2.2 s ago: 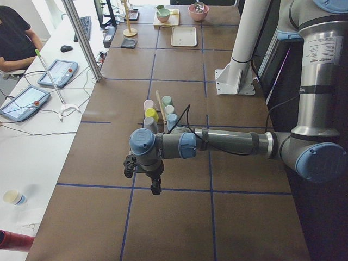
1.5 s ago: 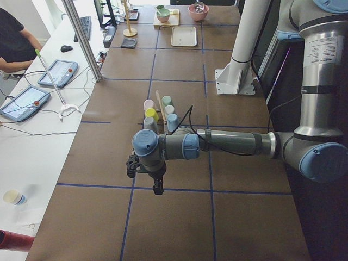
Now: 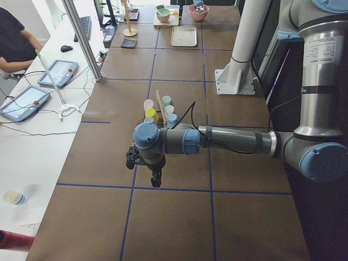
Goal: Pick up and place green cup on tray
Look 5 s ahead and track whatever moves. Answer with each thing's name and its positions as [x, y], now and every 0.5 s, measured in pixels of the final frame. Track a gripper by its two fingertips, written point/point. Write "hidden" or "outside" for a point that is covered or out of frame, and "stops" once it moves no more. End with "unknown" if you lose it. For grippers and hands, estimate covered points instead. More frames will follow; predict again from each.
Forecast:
cream rectangular tray: [184, 36] [184, 36] [184, 36] [184, 36] [183, 37] [181, 37] [180, 45] [180, 56] [179, 67] [179, 73] [180, 76]
robot's left gripper: [159, 183]/[162, 164] [159, 181]/[162, 162] [159, 181]/[162, 161] [159, 181]/[162, 162] [159, 180]/[162, 161] [159, 180]/[161, 161] [159, 179]/[161, 160] [159, 178]/[161, 159] [159, 176]/[161, 157] stops
robot's right gripper: [180, 21]/[181, 17] [183, 26]/[183, 24] [185, 28]/[186, 26] [185, 29]/[186, 27] [186, 29]/[186, 27] [185, 28]/[185, 28] [180, 30]/[180, 29] [178, 41]/[178, 41] [179, 55]/[179, 55] [183, 62]/[183, 62] [184, 64]/[184, 64]

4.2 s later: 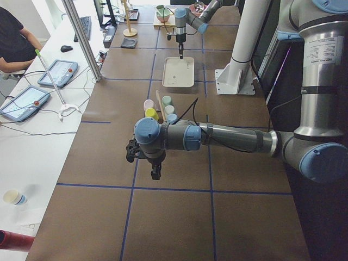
cream rectangular tray: [178, 72] [179, 74] [180, 77] [182, 80] stops
robot's left gripper: [159, 175]/[161, 156] [159, 174]/[161, 155] [159, 174]/[161, 155] [159, 173]/[161, 154] [156, 155]/[161, 137] [156, 118]/[166, 104] [158, 95]/[171, 86] [161, 86]/[175, 83] [168, 80]/[181, 84] [165, 83]/[177, 90] [164, 88]/[175, 96]
robot's right gripper: [181, 59]/[181, 59] [184, 63]/[184, 63] [184, 64]/[184, 64] [183, 64]/[183, 62] [177, 50]/[178, 46] [176, 36]/[176, 32] [176, 29]/[176, 26] [175, 27]/[175, 23] stops

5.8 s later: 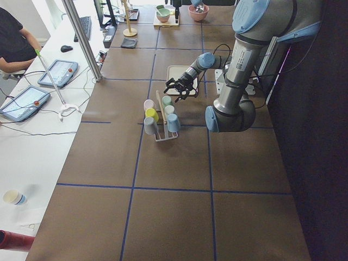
pale green cup: [167, 102] [167, 102] [167, 102] [167, 102] [167, 102] [167, 102] [167, 102] [167, 101] [167, 101] [165, 98] [166, 94]
robot's left gripper: [164, 94]/[175, 102] [166, 97]/[175, 105] [166, 99]/[175, 107] [165, 99]/[174, 108] [163, 100]/[173, 108] [163, 100]/[172, 108] [162, 102]/[171, 110] [161, 103]/[170, 111] [160, 103]/[168, 110] [158, 100]/[165, 107] [159, 95]/[167, 103]

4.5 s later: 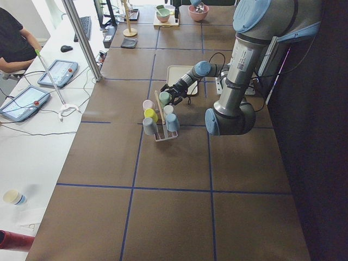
pale green cup: [165, 98] [166, 94] [167, 88] [171, 79] [173, 72] [173, 71] [172, 69] [172, 69] [176, 69] [178, 70] [179, 72]
robot's left gripper: [158, 100]/[165, 107] [159, 95]/[167, 103] [161, 87]/[169, 95] [165, 78]/[172, 85] [166, 71]/[172, 73] [165, 67]/[170, 63] [165, 69]/[169, 64] [170, 74]/[174, 68] [174, 75]/[178, 69] stops

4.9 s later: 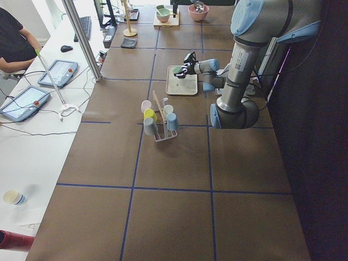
robot's left gripper: [175, 75]/[178, 70] [175, 76]/[179, 70] [175, 76]/[180, 69] [175, 76]/[180, 69] [175, 75]/[181, 67] [177, 66]/[183, 58] [173, 58]/[180, 50] [160, 57]/[168, 50] [149, 58]/[156, 52] [139, 65]/[147, 58] [133, 91]/[141, 82]

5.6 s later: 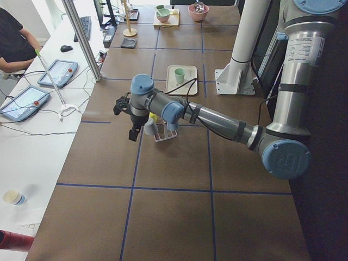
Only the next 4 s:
robot's left gripper: [134, 141]/[142, 127] [142, 176]/[148, 157] [157, 194]/[159, 174] [165, 186]/[165, 166] [175, 189]/[175, 169] [176, 188]/[176, 169] [176, 188]/[176, 168] [175, 187]/[175, 167] [174, 185]/[174, 165]
robot's right gripper: [173, 10]/[174, 6] [176, 6]/[176, 2] [177, 6]/[177, 2] [177, 6]/[177, 2] stops

